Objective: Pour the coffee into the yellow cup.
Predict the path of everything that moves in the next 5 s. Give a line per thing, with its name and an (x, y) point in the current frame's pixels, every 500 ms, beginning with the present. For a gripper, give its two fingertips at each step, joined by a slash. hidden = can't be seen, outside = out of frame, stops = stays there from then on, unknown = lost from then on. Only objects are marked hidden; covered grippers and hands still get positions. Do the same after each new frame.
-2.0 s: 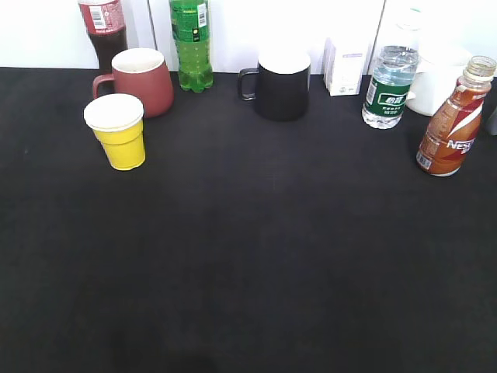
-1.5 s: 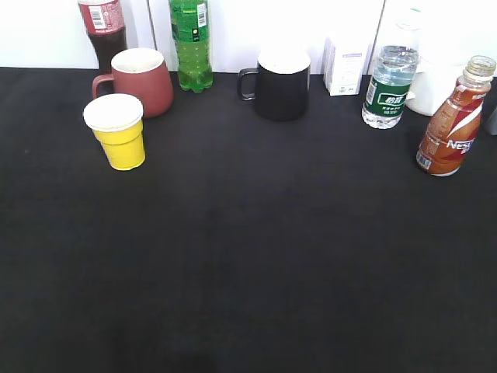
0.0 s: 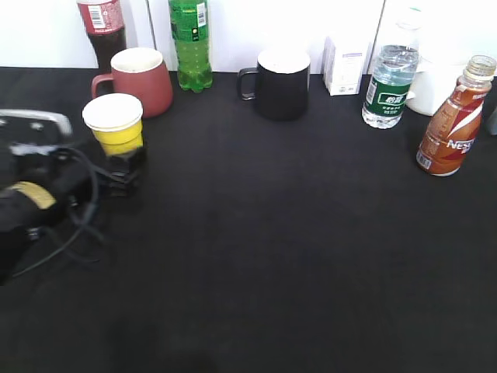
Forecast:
yellow paper cup: (117, 131) (125, 131) (237, 105) (260, 130) (278, 149) (279, 148) (280, 146) (281, 144) (295, 154) (307, 163) (305, 164)
brown Nescafe coffee bottle: (454, 122) (454, 122) (454, 122) (454, 122) (454, 122) (454, 121) (456, 118) (455, 113) (415, 94) (379, 77) (377, 78)
robot's left gripper: (98, 149)/(141, 154) (127, 144)/(154, 148) (246, 120)/(264, 136) (279, 162)/(296, 183) (279, 161)/(296, 183) (281, 160)/(297, 182) (283, 158)/(299, 180) (285, 156)/(302, 178) (309, 172)/(326, 198) (309, 174)/(325, 200) (306, 176)/(323, 201)
robot's right gripper: outside outside outside outside outside (438, 165)/(488, 160) (420, 139)/(464, 138) (421, 131)/(457, 128) (339, 131)/(364, 92) (370, 94)/(391, 48) (375, 88)/(392, 42)

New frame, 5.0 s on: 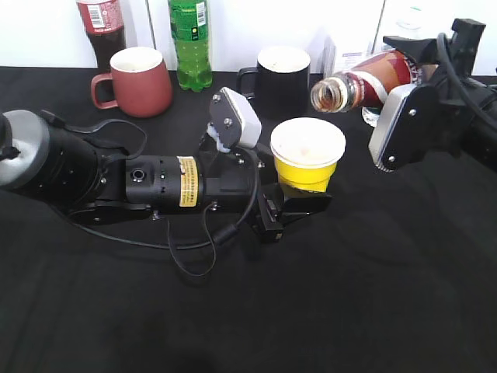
yellow paper cup: (305, 164) (305, 164) (305, 165) (305, 165) (305, 165) (305, 165) (218, 125) (162, 116) (155, 117) stops
brown Nescafe coffee bottle: (377, 78) (377, 74) (377, 73) (380, 69) (384, 65) (388, 61) (394, 62) (395, 62) (397, 61) (458, 66) (433, 117)
robot's left gripper: (306, 176)/(323, 201) (306, 176)/(323, 201) (306, 176)/(322, 202) (306, 177)/(322, 202) (305, 177)/(322, 202) (307, 176)/(323, 201) (221, 132)/(244, 144) (160, 127)/(182, 137) (150, 138)/(178, 147) (106, 129)/(139, 143) (99, 82)/(134, 102)
robot's right gripper: (376, 87)/(393, 41) (384, 79)/(399, 33) (385, 74)/(399, 28) (387, 74)/(400, 28) (388, 74)/(403, 28) (354, 102)/(391, 78) (354, 98)/(391, 82) (354, 98)/(391, 83) (354, 98)/(391, 82) (414, 102)/(456, 103) (405, 161)/(449, 160)

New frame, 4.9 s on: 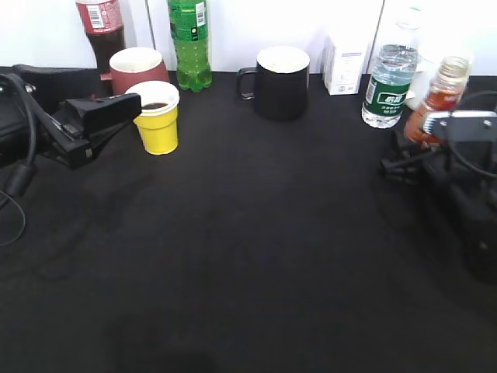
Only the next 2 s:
brown Nescafe coffee bottle: (432, 115) (438, 126) stops
robot's left gripper: (99, 82)/(134, 102) (65, 142)/(104, 149) outside outside outside
robot's right gripper: (400, 145)/(440, 143) (410, 197)/(456, 198) (494, 167)/outside outside outside

